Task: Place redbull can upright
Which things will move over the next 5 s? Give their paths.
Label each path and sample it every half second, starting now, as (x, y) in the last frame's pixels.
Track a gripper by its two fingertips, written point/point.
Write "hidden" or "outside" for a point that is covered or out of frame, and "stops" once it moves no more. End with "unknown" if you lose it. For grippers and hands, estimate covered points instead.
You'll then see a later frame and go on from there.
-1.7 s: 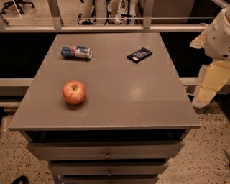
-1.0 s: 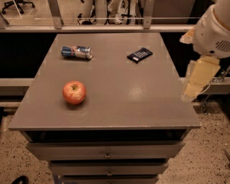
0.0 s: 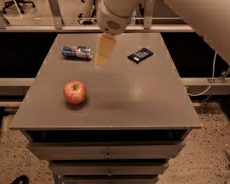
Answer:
blue and silver Red Bull can: (77, 52) (77, 52) (77, 52) (77, 52) (77, 52) (77, 52) (77, 52) (77, 52) (77, 52) (76, 50) (81, 41)
robot gripper with yellow fingers: (98, 68)/(102, 23) (98, 69)/(102, 24) (89, 67)/(94, 26) (75, 65)/(82, 29) (65, 65)/(73, 33) (58, 65)/(67, 36) (60, 66)/(68, 40) (63, 66)/(70, 43) (66, 62)/(70, 46) (68, 57)/(71, 45) (72, 47)/(76, 35)

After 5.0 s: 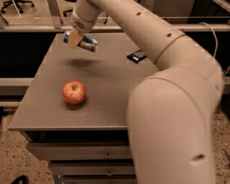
blue and silver Red Bull can: (81, 41) (90, 41) (107, 42) (126, 44) (146, 46) (149, 50) (153, 54) (151, 57) (152, 59) (153, 61) (153, 61)
robot gripper with yellow fingers: (72, 47)/(76, 35) (79, 45)/(84, 33) (95, 44)/(101, 33) (116, 44)/(122, 34) (137, 45)/(142, 35) (141, 48)/(147, 39) (145, 51)/(151, 43) (144, 55)/(150, 47) (145, 58)/(152, 50) (146, 60)/(153, 52) (146, 62)/(154, 53)

